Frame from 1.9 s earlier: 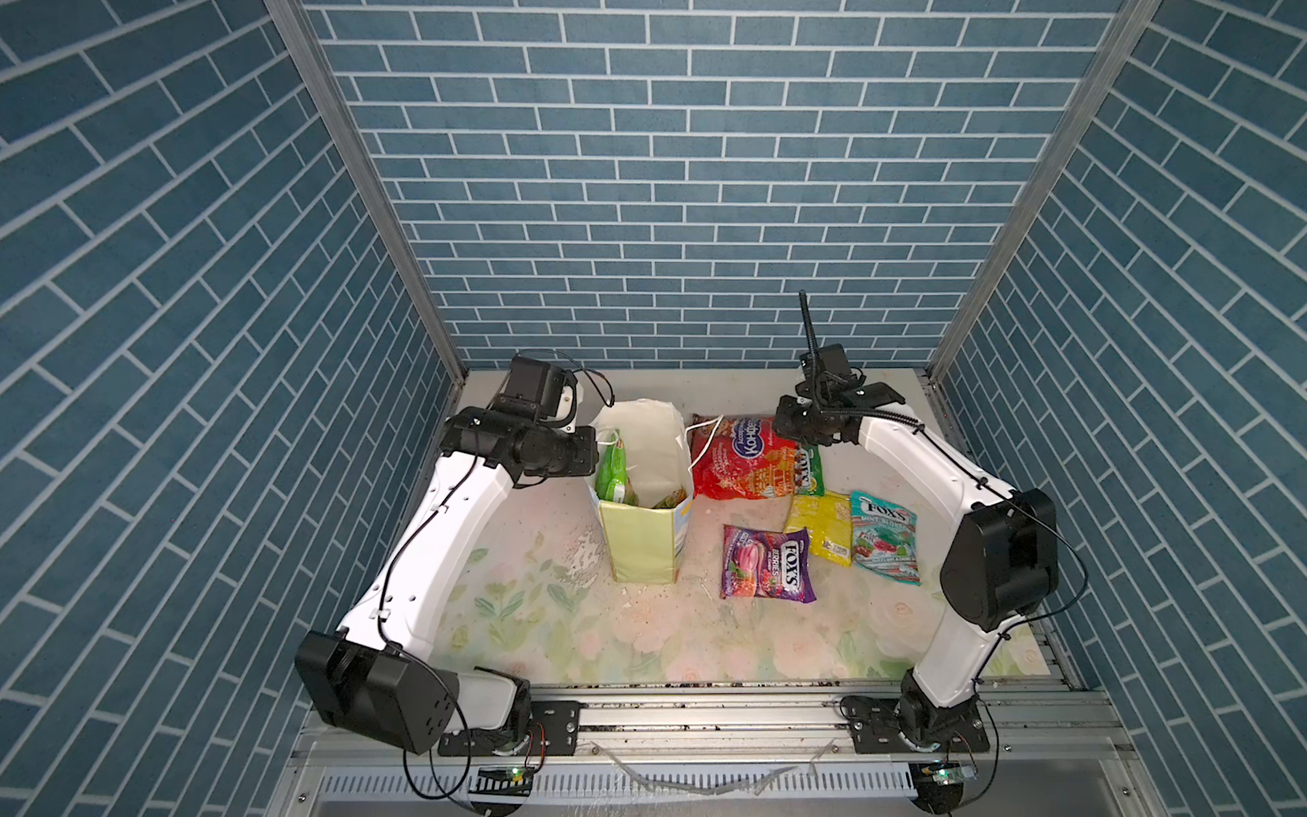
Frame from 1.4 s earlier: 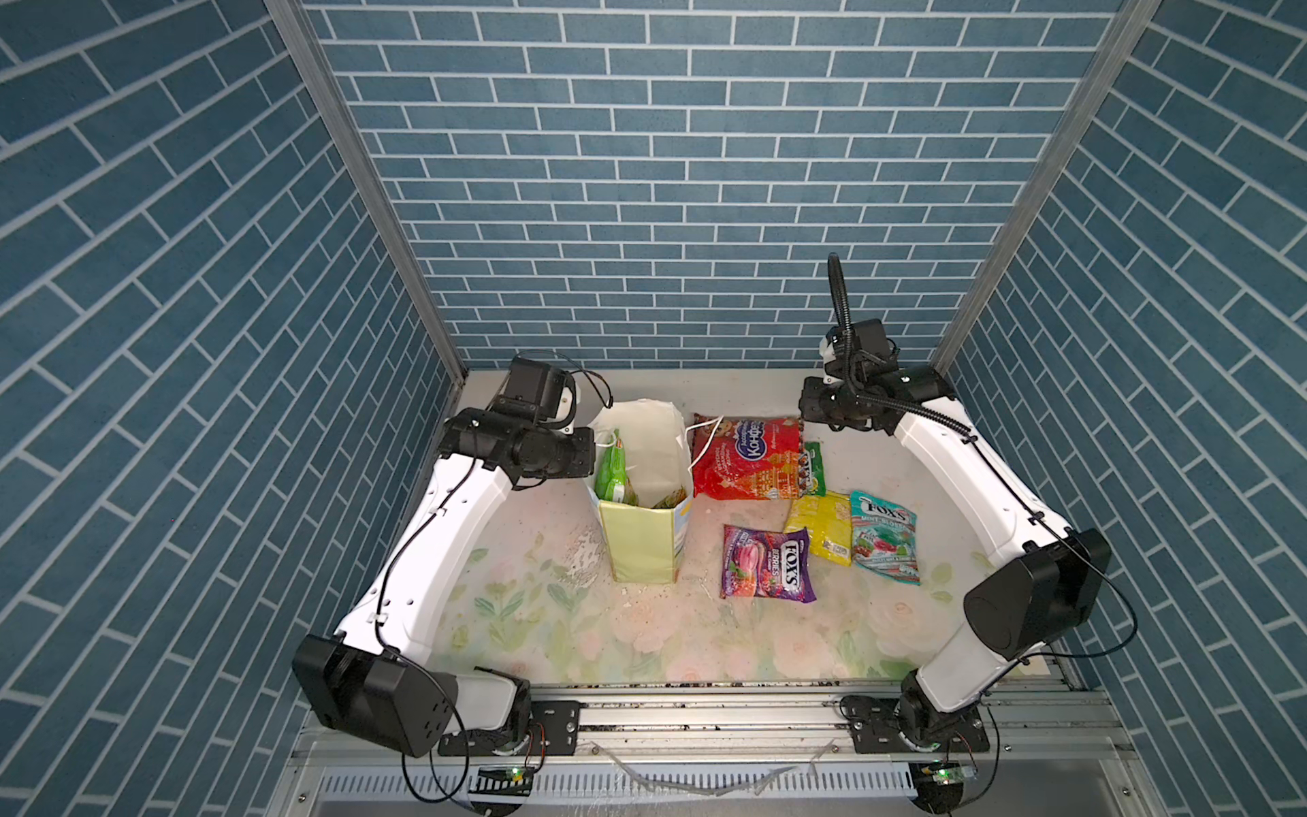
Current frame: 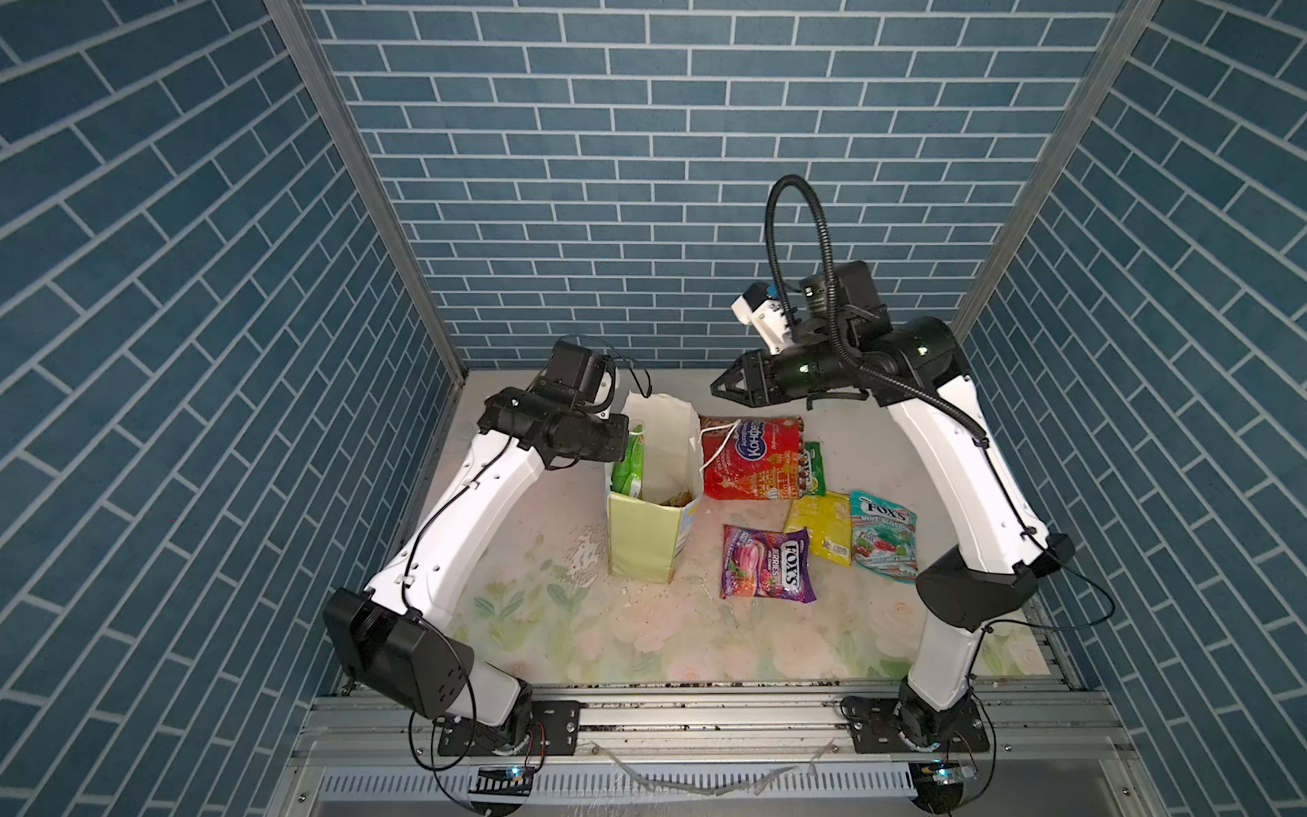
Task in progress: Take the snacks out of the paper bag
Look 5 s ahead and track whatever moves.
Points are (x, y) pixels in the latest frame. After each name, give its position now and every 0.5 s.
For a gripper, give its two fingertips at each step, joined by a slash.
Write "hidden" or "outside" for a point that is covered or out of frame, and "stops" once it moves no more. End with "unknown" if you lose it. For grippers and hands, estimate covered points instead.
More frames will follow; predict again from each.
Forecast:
green Lay's chip bag: (631, 490) (627, 494) (627, 496) (629, 497) (631, 498) (633, 501) (635, 502) (635, 504) (637, 490) (649, 461) (654, 437)
robot's right gripper: (713, 390)/(725, 388) (666, 446)/(681, 444) (649, 443)/(666, 442) (643, 440)/(661, 440) (634, 447)/(653, 447) (631, 449)/(651, 449) (631, 456)/(649, 455) (641, 456)/(641, 456) (641, 443)/(642, 443) (656, 412)/(656, 412) (657, 398)/(658, 398)

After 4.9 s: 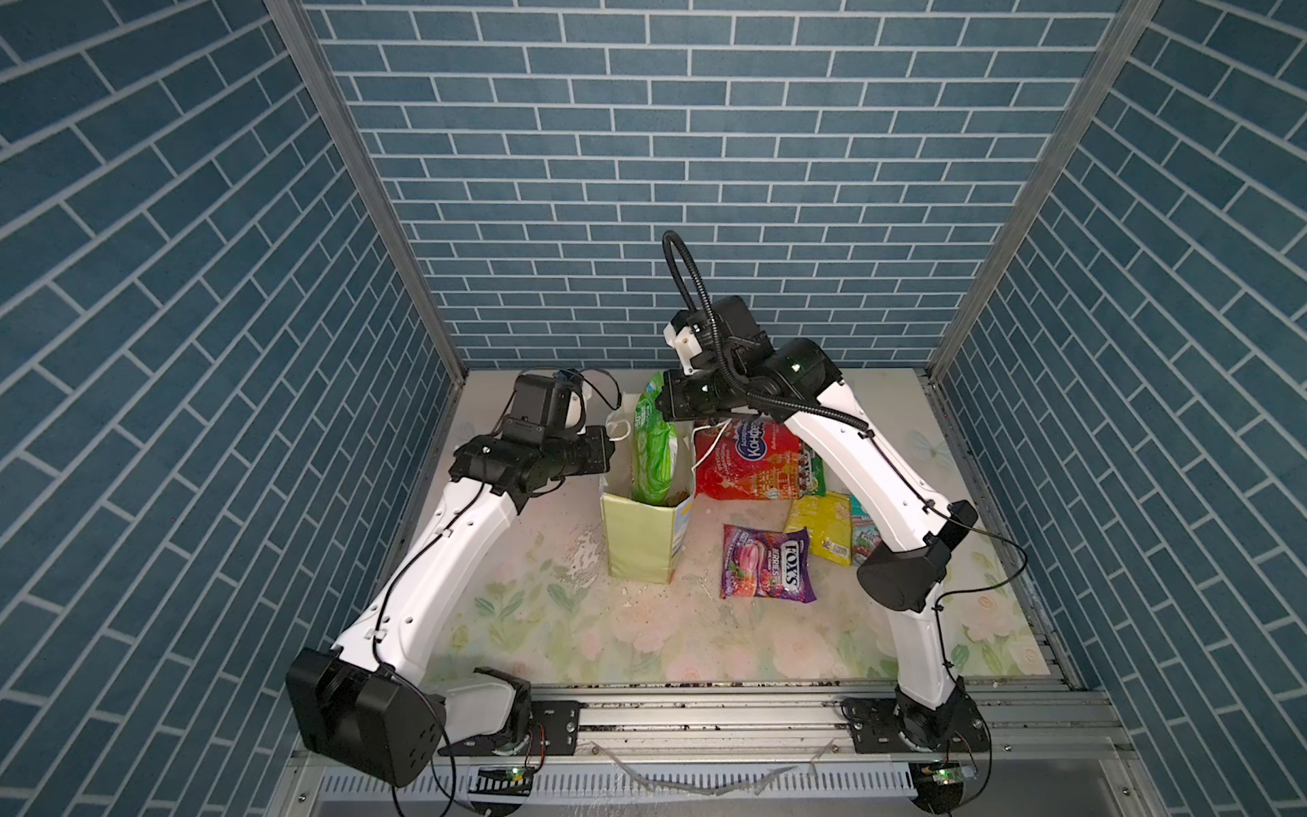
paper bag: (647, 490) (647, 490) (646, 488) (647, 488) (649, 488) (647, 488) (645, 488) (643, 488) (634, 486) (626, 483) (621, 480)
green Lay's chip bag: (653, 441) (656, 419) (714, 368) (803, 359) (813, 476) (758, 545) (730, 566) (717, 584) (709, 582) (700, 577) (688, 562)
orange Fox's candy bag: hidden (658, 519) (658, 519) (658, 519) (658, 519) (658, 519) (656, 520) (656, 521) (640, 523) (626, 524) (621, 521)
robot's right gripper: (656, 404)/(657, 404) (664, 373)/(665, 373) (729, 324)/(729, 324) (837, 314)/(837, 314) (817, 438)/(817, 438) (758, 500)/(758, 500) (715, 517)/(715, 517) (735, 544)/(735, 544) (742, 559)/(742, 559) (717, 537)/(717, 537) (697, 520)/(697, 520)

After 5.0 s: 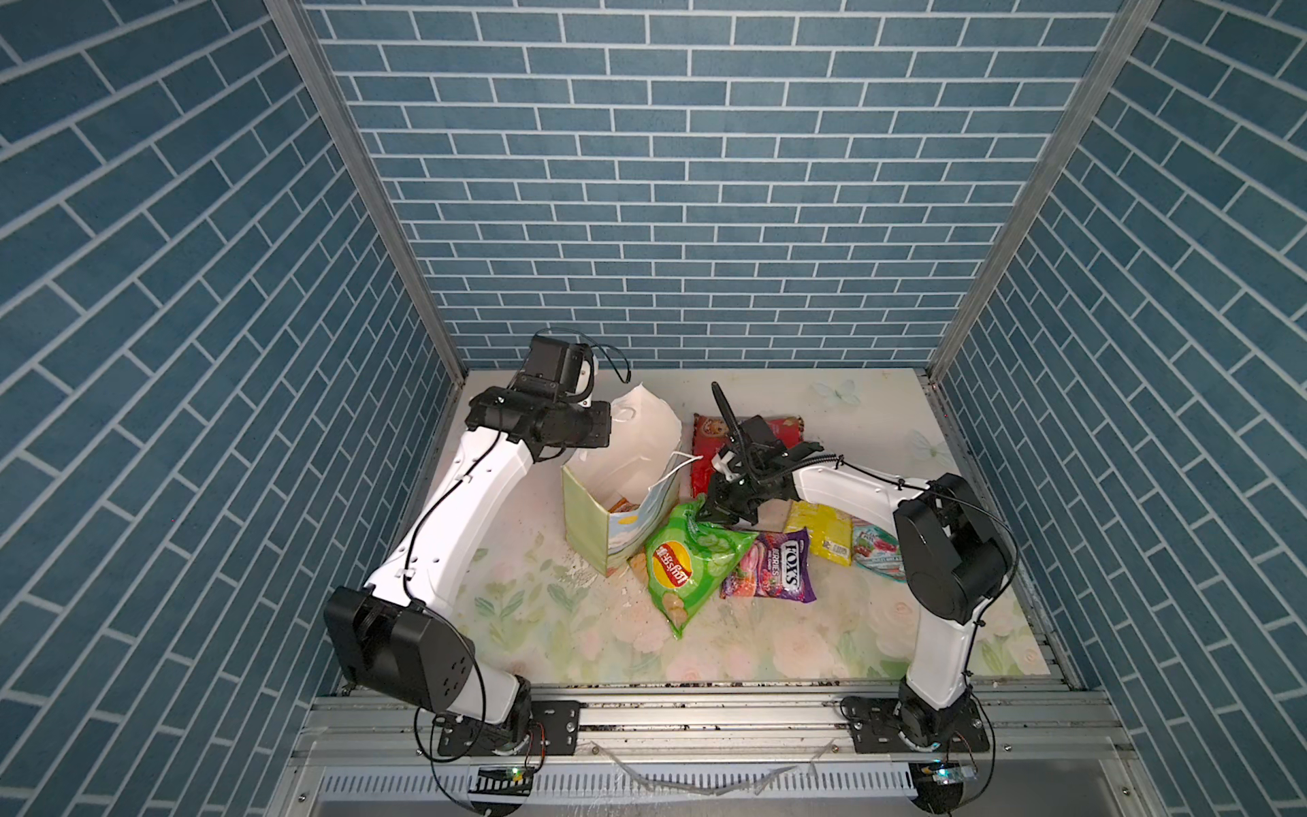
paper bag: (621, 480) (621, 480) (625, 482) (639, 494) (654, 505) (665, 516) (660, 520) (656, 525) (660, 535) stops
green Lay's chip bag: (688, 562) (684, 564) (684, 562) (691, 570) (699, 579) (705, 587) stops
orange Fox's candy bag: (621, 521) (619, 521) (621, 521) (630, 526) (640, 531) (647, 535) (645, 535) hidden hidden hidden hidden
robot's left gripper: (597, 427)/(604, 427) (598, 428)/(604, 428) (602, 432)/(607, 433) (634, 444)/(639, 446) (666, 466)/(672, 468) (679, 488)/(686, 491) (679, 490)/(685, 491) (687, 477)/(693, 479) (686, 516)/(693, 519) (676, 535)/(683, 537) (689, 518)/(696, 521)
robot's right gripper: (697, 520)/(697, 520) (693, 509)/(703, 513) (741, 458)/(753, 462) (754, 436)/(765, 439) (712, 485)/(720, 487) (727, 532)/(735, 534) (742, 573)/(750, 574) (739, 557)/(748, 557) (746, 524)/(755, 524) (744, 553)/(751, 553) (731, 547)/(736, 549)

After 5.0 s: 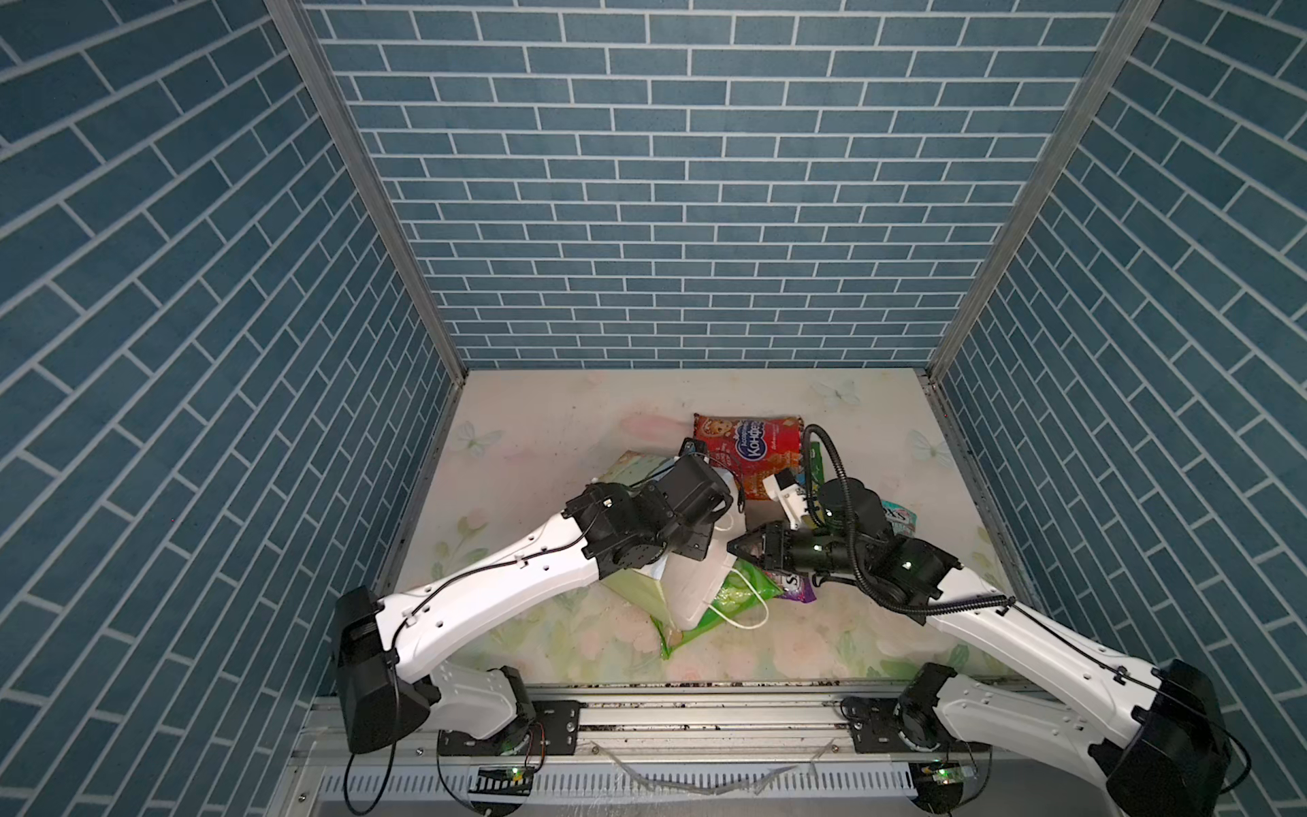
paper bag: (666, 537) (658, 537) (653, 533) (653, 529) (653, 523) (653, 519) (653, 517) (651, 517) stops
robot's left gripper: (688, 518)/(695, 520) (684, 509)/(691, 511) (685, 504)/(692, 506) (687, 500)/(694, 502) (690, 497)/(697, 498) (683, 484)/(690, 486) (685, 487)/(692, 488) (683, 495)/(690, 497) (678, 501)/(685, 502) (674, 515)/(680, 517) (663, 506)/(670, 508)
robot's right gripper: (729, 547)/(734, 549) (672, 550)/(679, 553) (672, 552)/(679, 555) (653, 551)/(665, 558) (648, 555)/(661, 563) (637, 544)/(645, 550) (647, 546)/(647, 546) (668, 524)/(668, 524) (704, 512)/(704, 512) (709, 518)/(710, 519) (705, 526)/(705, 526)

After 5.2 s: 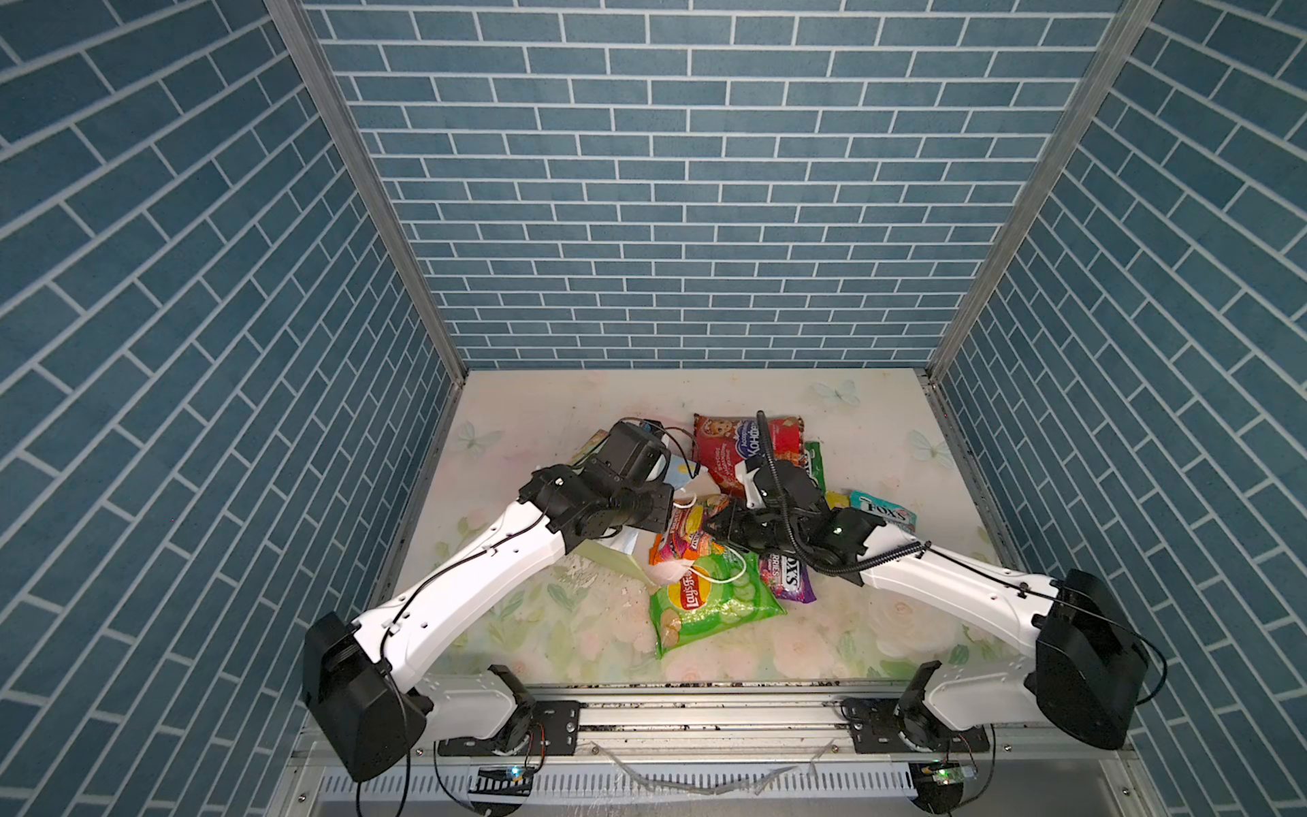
paper bag: (641, 513) (636, 517) (638, 526) (647, 544) (641, 552) (626, 517) (598, 518) (589, 516) (580, 515) (576, 515) (568, 515)
orange Fox's candy bag: (688, 529) (715, 503) (779, 485) (786, 494) (761, 487) (740, 474) (711, 476) (689, 483) (685, 498) (676, 503) (668, 506)
robot's left gripper: (659, 502)/(666, 503) (651, 495)/(658, 497) (649, 490)/(656, 493) (648, 514)/(657, 518) (643, 524)/(652, 527) (599, 452)/(608, 448) (567, 462)/(576, 457) (558, 437)/(564, 431) (542, 440)/(549, 433) (535, 444)/(546, 432) (532, 452)/(552, 438)
robot's right gripper: (704, 525)/(705, 525) (721, 504)/(721, 504) (795, 485)/(795, 485) (798, 488)/(798, 488) (770, 476)/(770, 476) (737, 464)/(737, 464) (707, 466)/(707, 466) (689, 467)/(689, 467) (690, 484)/(690, 484) stops

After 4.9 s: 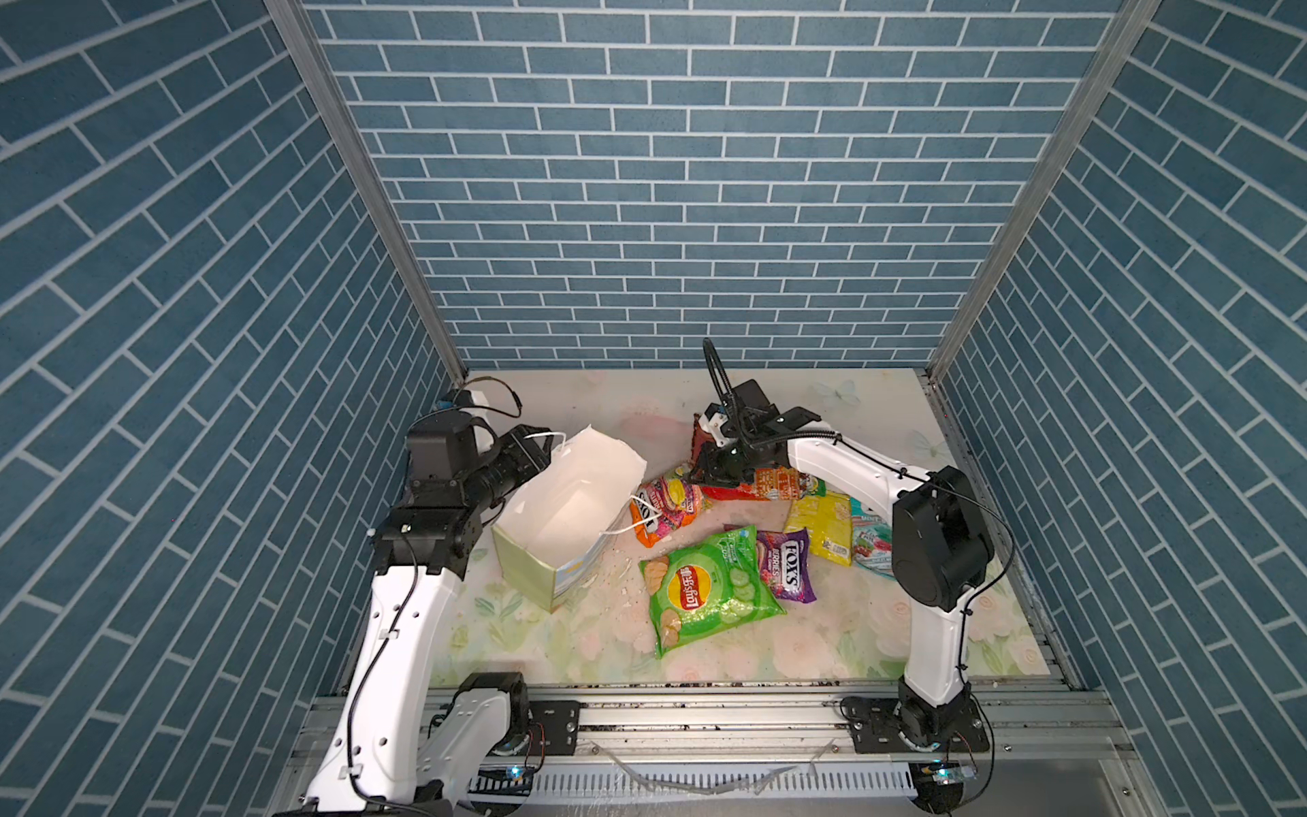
paper bag: (568, 517) (571, 506) (574, 494) (575, 490) (575, 486) (576, 486) (575, 490) (574, 495) (570, 499) (565, 499) (558, 500)
robot's left gripper: (530, 447)/(551, 433) (546, 439)/(552, 434) (551, 404)/(553, 398) (545, 397)/(546, 390) (541, 425)/(550, 410) (537, 455)/(553, 440) (537, 457)/(560, 438) (522, 471)/(557, 450) (498, 469)/(538, 446) (470, 469)/(516, 443) (472, 472)/(516, 446)
robot's right gripper: (689, 481)/(698, 482) (687, 466)/(696, 467) (678, 451)/(688, 452) (672, 442)/(683, 442) (667, 449)/(678, 449) (662, 448)/(674, 448) (663, 446)/(675, 446) (663, 445)/(675, 445) (663, 444)/(674, 444) (648, 439)/(658, 438) (579, 418)/(582, 416)

